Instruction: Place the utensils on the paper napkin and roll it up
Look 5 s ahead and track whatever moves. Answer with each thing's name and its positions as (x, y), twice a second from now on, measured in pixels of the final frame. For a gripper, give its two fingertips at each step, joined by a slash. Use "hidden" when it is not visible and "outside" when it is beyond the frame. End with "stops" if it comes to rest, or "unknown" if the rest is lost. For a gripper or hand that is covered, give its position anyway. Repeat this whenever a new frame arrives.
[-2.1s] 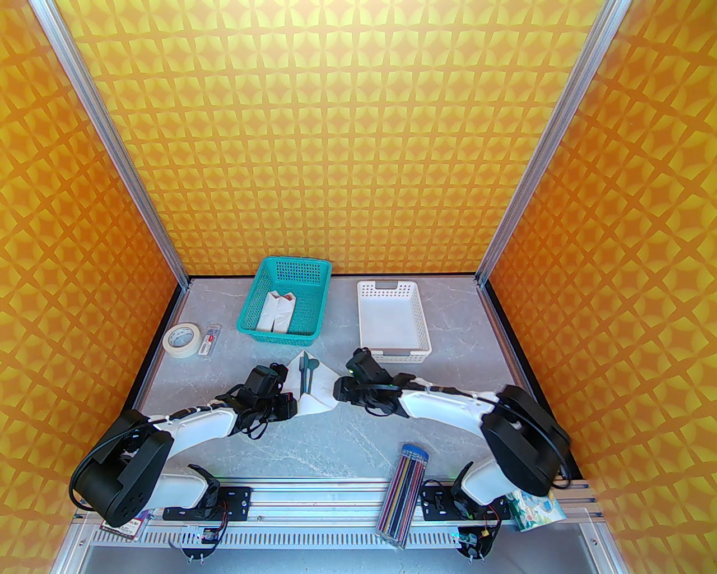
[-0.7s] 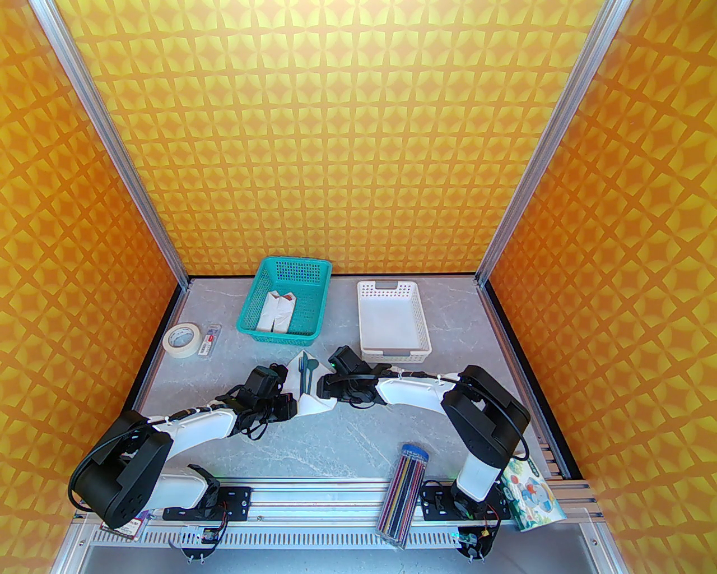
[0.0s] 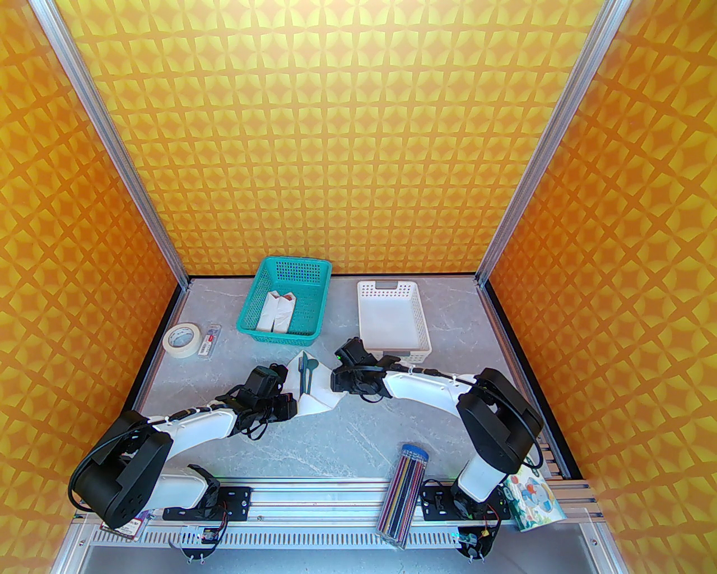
right gripper: (333, 390)/(333, 378) (332, 392)/(332, 379) (328, 391)/(328, 380) (323, 390)/(323, 379) (329, 392)/(330, 381) (326, 391)/(327, 380) (329, 391)/(330, 381) (324, 385)/(326, 376) (322, 383)/(324, 375) stops

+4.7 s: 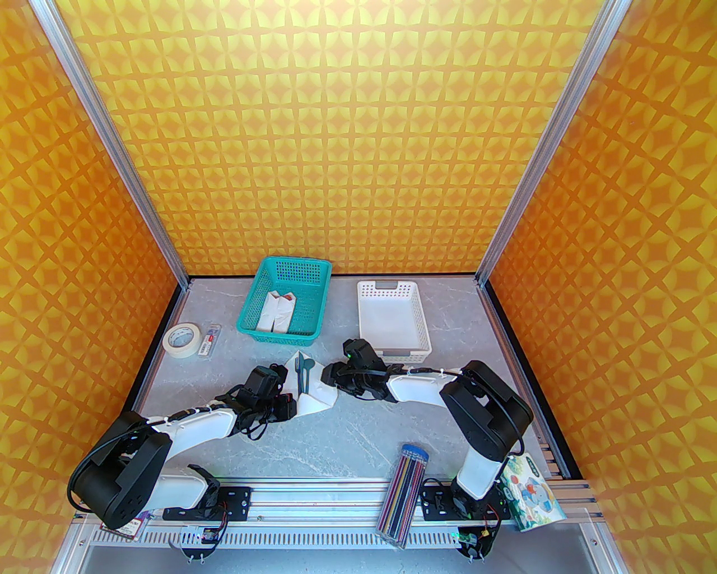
right gripper: (320, 380)/(323, 373) (319, 378)/(321, 371) (319, 377)/(321, 371) (323, 379)/(324, 373) (324, 378)/(325, 373) (320, 379)/(322, 374) (309, 381)/(310, 375) (302, 381)/(304, 376) (297, 385)/(298, 380) (293, 387)/(294, 383) (291, 388)/(292, 383)

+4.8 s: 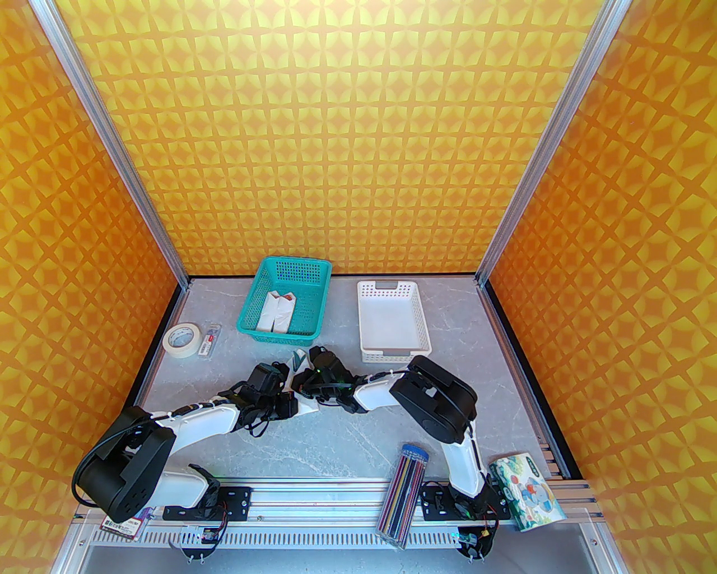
left gripper: (298, 407)/(297, 402) (290, 403)/(288, 396) (282, 398)/(280, 390) (276, 395)/(274, 386) (279, 394)/(277, 385) stops
right gripper: (291, 388)/(292, 383) (290, 388)/(291, 383) (289, 387)/(290, 383) (288, 387)/(289, 382) (288, 387)/(290, 383) (289, 388)/(290, 383) (288, 388)/(290, 382) (287, 389)/(289, 380) (310, 385)/(312, 373) (299, 385)/(298, 373) (288, 388)/(287, 376)

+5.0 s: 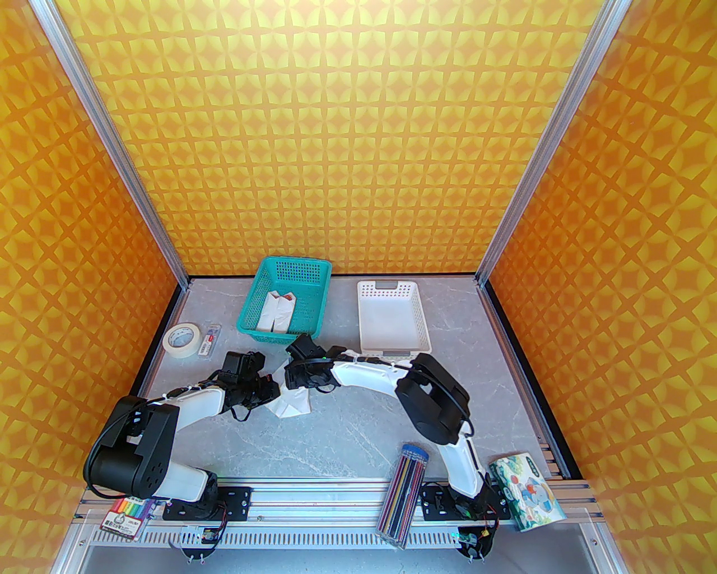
white paper napkin: (290, 389) (291, 390) (292, 391) (299, 401) (308, 414) stops
left gripper: (280, 393)/(279, 390) (281, 395)/(280, 391) (282, 396)/(281, 392) (287, 408)/(286, 405) (297, 418)/(296, 415) stops
right gripper: (288, 388)/(287, 376) (288, 390)/(287, 377) (289, 391)/(287, 379) (313, 389)/(310, 377) (310, 407)/(307, 395) (308, 411)/(304, 399) stops

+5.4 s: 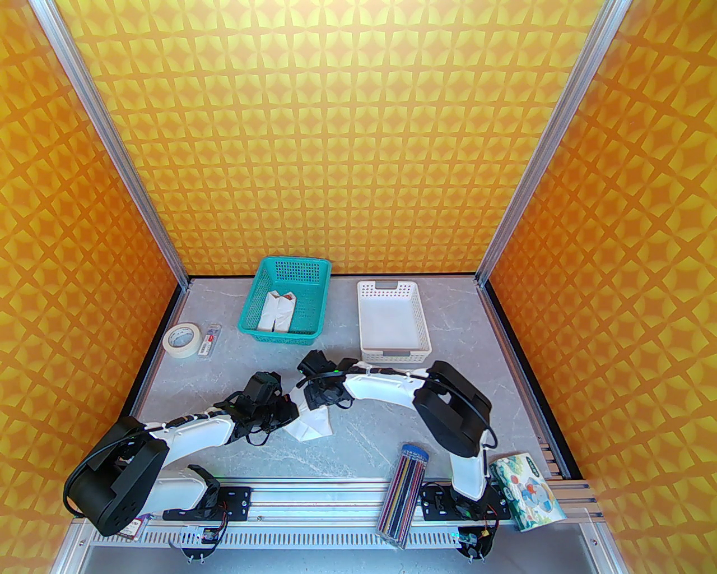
right gripper: (310, 409)/(307, 397) (329, 405)/(327, 391) (323, 428)/(320, 417) (324, 434)/(322, 423) (328, 437)/(326, 426) (335, 422)/(334, 409) (320, 401)/(320, 390) (322, 398)/(322, 387) (324, 395)/(323, 383) stops

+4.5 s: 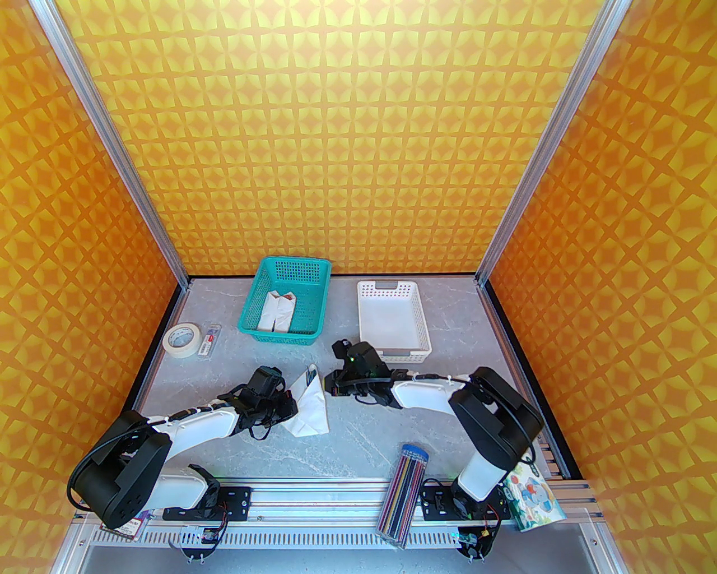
right gripper: (326, 391)/(325, 380) (322, 390)/(322, 380) (318, 388)/(318, 379) (321, 387)/(321, 377) (320, 383)/(320, 373) (317, 383)/(317, 374) (319, 385)/(319, 376) (323, 383)/(323, 373) (320, 397)/(320, 388) (322, 409)/(322, 399) (328, 414)/(328, 402)

